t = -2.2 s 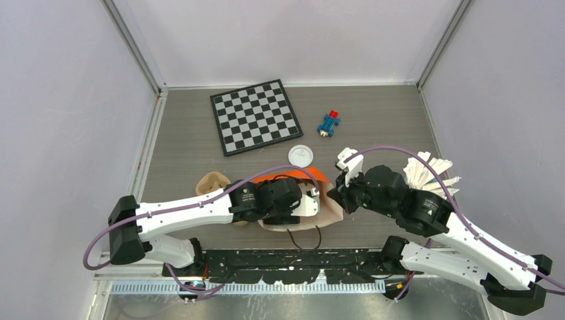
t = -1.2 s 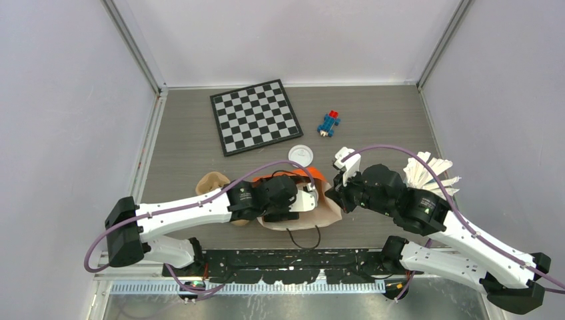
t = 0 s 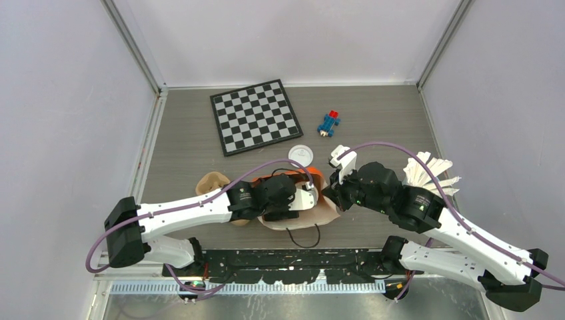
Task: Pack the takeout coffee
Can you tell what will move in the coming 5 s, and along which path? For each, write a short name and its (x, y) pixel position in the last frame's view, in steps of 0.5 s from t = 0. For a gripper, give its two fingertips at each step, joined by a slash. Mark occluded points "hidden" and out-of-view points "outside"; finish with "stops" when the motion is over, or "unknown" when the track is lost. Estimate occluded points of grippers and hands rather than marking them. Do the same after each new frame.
orange paper bag: (297, 198) (297, 198) (296, 199) (296, 199) (295, 198) (295, 196) (292, 192) (290, 187) (287, 179) (285, 172) (283, 168)
white-lidded coffee cup: hidden hidden hidden hidden hidden hidden hidden (300, 189) (299, 185) (297, 181) (297, 177)
robot's left gripper: (274, 184)/(278, 207) (273, 183)/(277, 207) (273, 182)/(277, 208) (273, 183)/(277, 210) (274, 183)/(279, 210) (275, 183)/(281, 210) (277, 182)/(286, 208) (274, 172)/(288, 196) (270, 168)/(288, 191) (263, 161)/(285, 179) (264, 149)/(287, 164)
robot's right gripper: (323, 191)/(323, 191) (323, 191)/(323, 191) (322, 190)/(322, 190) (321, 189)/(321, 189) (321, 188)/(321, 187) (321, 185)/(321, 185) (321, 180)/(321, 180) (320, 177)/(320, 177) (320, 171)/(320, 171) (315, 165)/(316, 165) (316, 160)/(317, 160)

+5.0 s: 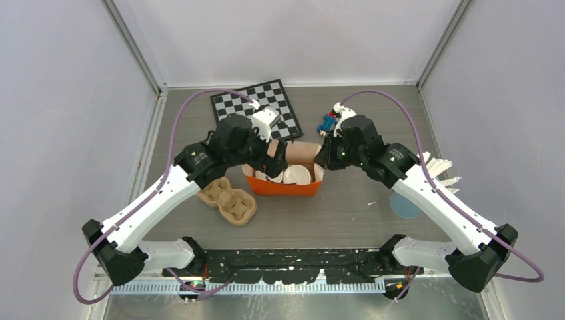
robot's left gripper: (264, 149)/(287, 164) (265, 147)/(287, 161) (266, 142)/(289, 155) (256, 129)/(281, 143) (235, 121)/(265, 135) (217, 146)/(245, 160) (212, 155)/(239, 171) (210, 154)/(238, 171) (211, 155)/(238, 171) (216, 153)/(243, 169) (219, 153)/(246, 169)
robot's right gripper: (316, 160)/(317, 160) (316, 157)/(319, 157) (318, 152)/(323, 152) (313, 141)/(325, 142) (327, 133)/(350, 136) (386, 147)/(398, 150) (413, 162)/(421, 166) (427, 176)/(436, 181) (427, 177)/(428, 177) (445, 165)/(445, 165) (457, 162)/(457, 162)

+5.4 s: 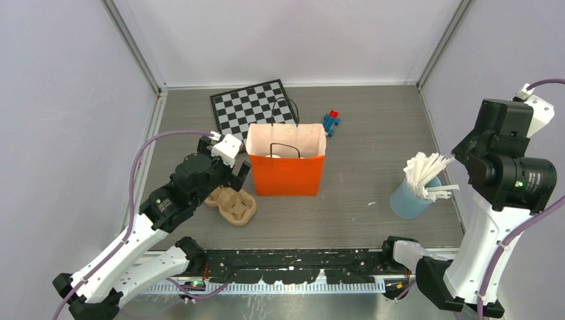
white wrapped straw: (439, 168) (475, 158) (403, 117) (353, 105) (322, 112) (299, 121) (286, 135) (293, 156) stops
robot's left gripper: (219, 150)/(246, 166) (221, 146)/(247, 163) (220, 135)/(249, 149) (226, 130)/(256, 140) (226, 129)/(257, 137) (220, 130)/(251, 136) (213, 132)/(245, 137) (215, 135)/(246, 140) (217, 139)/(247, 146) (213, 145)/(244, 152) (211, 149)/(241, 157)
robot's right gripper: (471, 151)/(471, 151) (487, 160)/(487, 161) (426, 115)/(427, 116) (386, 102)/(386, 102) (354, 109)/(354, 109) (327, 118)/(327, 118) (311, 124)/(312, 125) (323, 122)/(331, 127) (394, 140)/(402, 149) (429, 155)/(437, 164) (419, 166)/(427, 173)

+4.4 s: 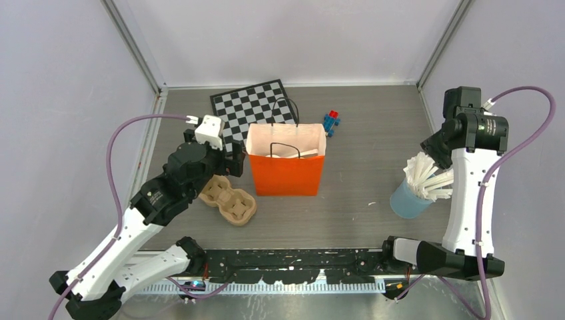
white wrapped straw: (426, 179) (426, 179) (426, 179) (426, 179) (426, 179) (426, 179) (427, 179) (437, 178) (451, 177) (465, 169) (452, 172)
robot's left gripper: (213, 144)/(244, 152) (211, 149)/(241, 157) (212, 148)/(242, 157) (214, 145)/(243, 156) (214, 144)/(244, 155) (216, 143)/(245, 154) (218, 143)/(247, 154) (222, 140)/(251, 151) (223, 138)/(252, 150) (224, 135)/(253, 147) (225, 132)/(255, 143)
robot's right gripper: (428, 154)/(436, 163) (421, 167)/(429, 174) (419, 162)/(429, 170) (423, 160)/(431, 166) (424, 163)/(429, 166) (428, 162)/(432, 165) (435, 170)/(436, 170) (462, 164)/(463, 164) (495, 157)/(496, 158) (498, 159)/(498, 159) (481, 148)/(481, 148)

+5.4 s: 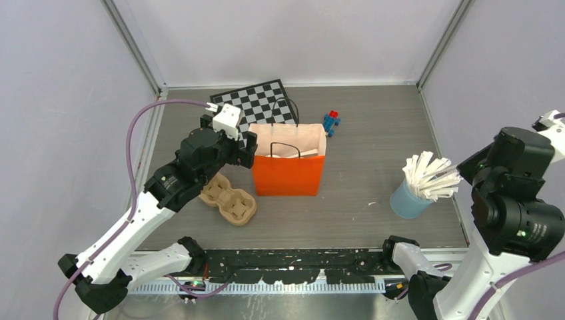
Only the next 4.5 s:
white wrapped straw: (442, 173) (429, 172) (433, 166) (434, 155) (422, 138) (386, 113) (347, 110) (309, 115) (282, 132) (299, 143)
robot's right gripper: (474, 159)/(475, 160) (446, 162)/(447, 162) (455, 153)/(455, 153) (491, 132)/(491, 132) (426, 117)/(426, 117) (411, 85)/(411, 85) (373, 74)/(373, 74) (322, 82)/(323, 82) (290, 106)/(290, 106) (307, 114)/(325, 120)

